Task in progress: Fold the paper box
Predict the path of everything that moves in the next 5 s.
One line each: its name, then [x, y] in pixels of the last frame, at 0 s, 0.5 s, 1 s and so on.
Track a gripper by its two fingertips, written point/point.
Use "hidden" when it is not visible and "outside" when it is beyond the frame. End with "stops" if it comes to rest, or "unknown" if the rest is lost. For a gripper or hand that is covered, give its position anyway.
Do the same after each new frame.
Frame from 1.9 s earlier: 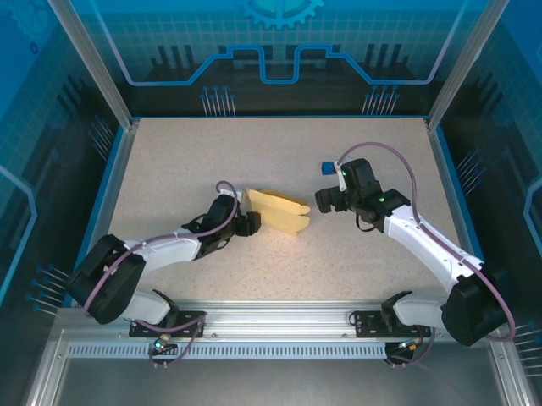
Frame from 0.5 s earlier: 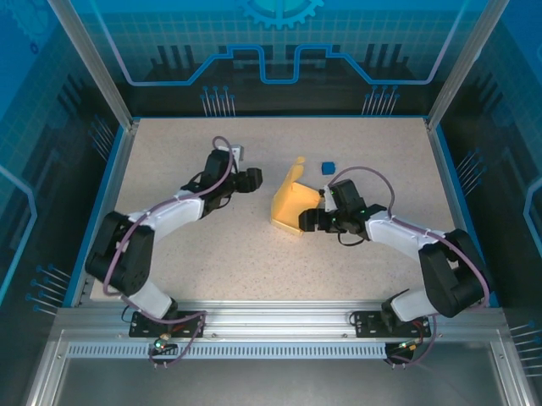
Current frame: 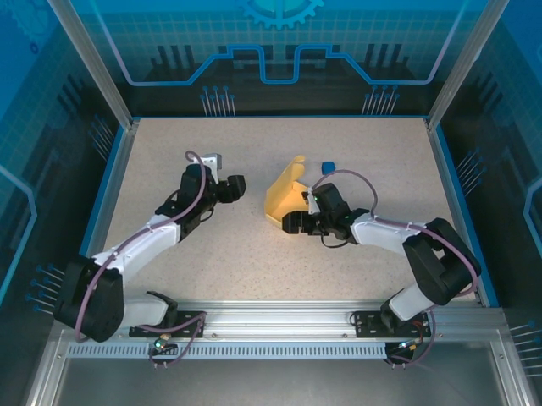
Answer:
robot's left gripper: [221, 181]/[241, 179] [215, 189]/[241, 187] [217, 185]/[241, 179] [230, 185]/[252, 178] [228, 190]/[250, 182] [228, 191]/[250, 184] [227, 192]/[249, 184] [224, 203]/[247, 197] [223, 204]/[246, 199] stops
robot's right gripper: [284, 224]/[302, 225] [296, 212]/[320, 209] [336, 172]/[366, 172] [327, 166]/[351, 165] [318, 165]/[338, 161] [317, 169]/[334, 166] [320, 169]/[332, 167] [328, 176]/[340, 173] [297, 206]/[308, 198] [289, 210]/[299, 202] [286, 210]/[299, 201]

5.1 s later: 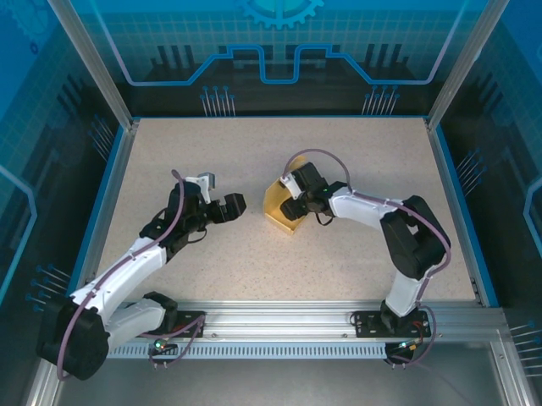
yellow paper box: [290, 198] [290, 198] [290, 198] [286, 199] [283, 200] [283, 198] [284, 197] [284, 195] [280, 193] [277, 192] [275, 195]
small blue block: hidden [293, 210] [293, 210] [289, 212] [285, 215] [286, 214] [287, 213] [287, 212] [280, 209] [275, 208] [274, 208]
robot's left gripper: [219, 204]/[243, 200] [218, 209]/[242, 205] [219, 210]/[243, 205] [219, 212]/[243, 208] [228, 210]/[251, 213] [240, 198]/[255, 202] [248, 198]/[255, 200] [254, 193]/[256, 194] [250, 186]/[250, 186] [251, 182]/[251, 182] [248, 187]/[248, 187]
robot's right gripper: [287, 209]/[299, 199] [310, 190]/[329, 186] [303, 197]/[319, 195] [297, 216]/[313, 214] [306, 193]/[325, 186] [304, 180]/[315, 173] [305, 180]/[310, 176] [306, 179]/[306, 179] [302, 181]/[303, 181] [300, 181]/[301, 181] [297, 183]/[297, 183]

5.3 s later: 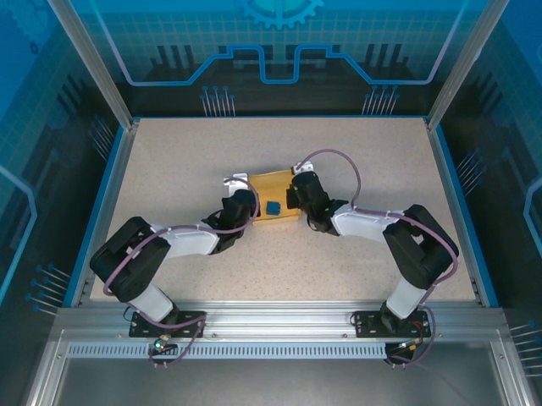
yellow paper box: [274, 196] [272, 203] [271, 209] [270, 213] [270, 215] [271, 215] [272, 215] [273, 214] [275, 214] stops
robot's left gripper: [247, 191]/[247, 191] [245, 198]/[245, 198] [245, 202]/[245, 202] [241, 209]/[244, 209] [233, 210]/[245, 211] [221, 210]/[241, 211] [235, 175]/[258, 178] [264, 183]/[282, 188] [266, 193]/[283, 199] [269, 198]/[285, 203] [269, 211]/[285, 217]
robot's right gripper: [295, 185]/[295, 185] [294, 193]/[294, 193] [295, 199]/[295, 199] [294, 205]/[294, 205] [295, 205]/[295, 205] [298, 205]/[298, 205] [298, 205]/[298, 205] [299, 205]/[299, 205] [300, 205]/[301, 205] [298, 215]/[307, 212] [310, 208]/[323, 203]

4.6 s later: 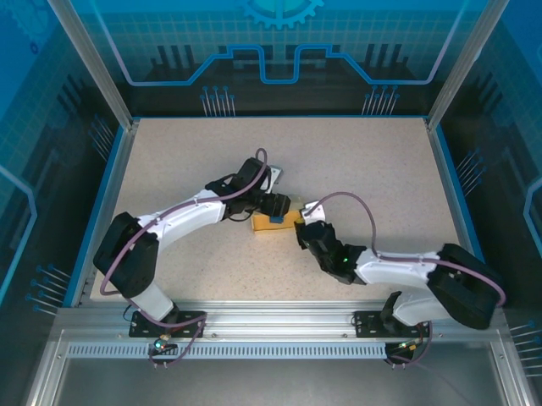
robot's left gripper: [269, 200]/[285, 205] [268, 212]/[284, 218] [268, 217]/[284, 222] [266, 217]/[283, 221] [243, 216]/[263, 219] [233, 236]/[252, 237] [241, 238]/[259, 238] [251, 244]/[268, 245] [254, 244]/[271, 246] [244, 235]/[263, 238] [246, 235]/[265, 238]
robot's right gripper: [301, 218]/[311, 215] [312, 201]/[325, 197] [297, 207]/[310, 203] [294, 215]/[306, 212] [297, 213]/[311, 209] [294, 226]/[311, 221] [292, 232]/[309, 227] [293, 227]/[310, 222] [300, 226]/[317, 220] stops

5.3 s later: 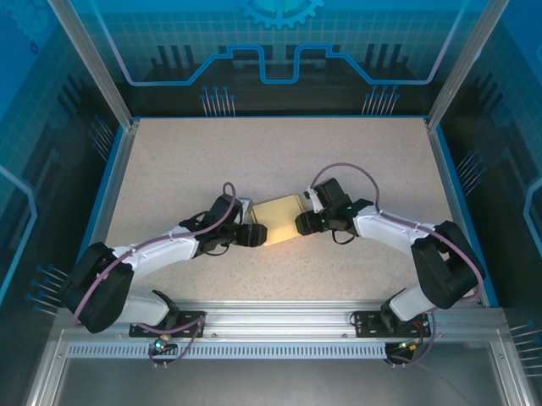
yellow paper box: [279, 220] [279, 221] [278, 221] [278, 221] [282, 223] [287, 228] [288, 229] [287, 228] [288, 226] [292, 225] [293, 225]
robot's left gripper: [243, 231]/[263, 234] [250, 198]/[270, 200] [257, 193]/[276, 196] [259, 198]/[277, 201] [260, 208]/[275, 210] [262, 223]/[277, 226] [265, 218]/[278, 220] [266, 220]/[274, 222] [268, 220]/[275, 221] [273, 222]/[280, 223] [277, 225]/[285, 226]
robot's right gripper: [301, 224]/[318, 219] [291, 235]/[308, 228] [282, 241]/[299, 235] [281, 243]/[297, 238] [288, 243]/[305, 238] [300, 244]/[317, 243] [295, 238]/[308, 239] [298, 237]/[303, 238] [300, 230]/[302, 230] [301, 222]/[302, 222] [301, 219]/[303, 219]

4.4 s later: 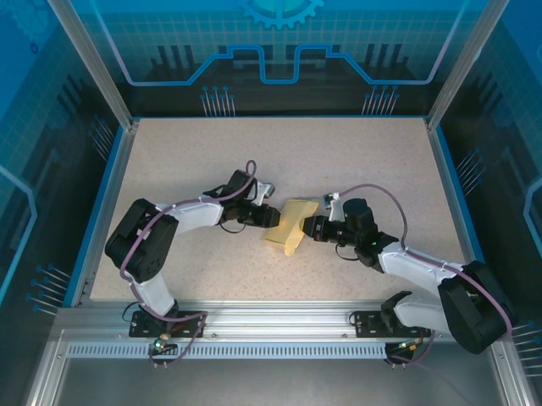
robot's left gripper: [272, 221]/[279, 222] [276, 225]/[284, 226] [280, 222]/[288, 223] [281, 222]/[288, 223] [282, 222]/[289, 223] [282, 221]/[290, 222] [280, 220]/[288, 221] [274, 215]/[284, 215] [239, 207]/[257, 208] [241, 227]/[263, 235] [264, 227]/[286, 244]
robot's right gripper: [301, 223]/[302, 224] [301, 219]/[302, 219] [303, 217]/[304, 218] [301, 216]/[304, 217] [297, 214]/[302, 216] [295, 213]/[301, 214] [291, 211]/[298, 212] [287, 210]/[294, 211] [284, 207]/[291, 209] stops

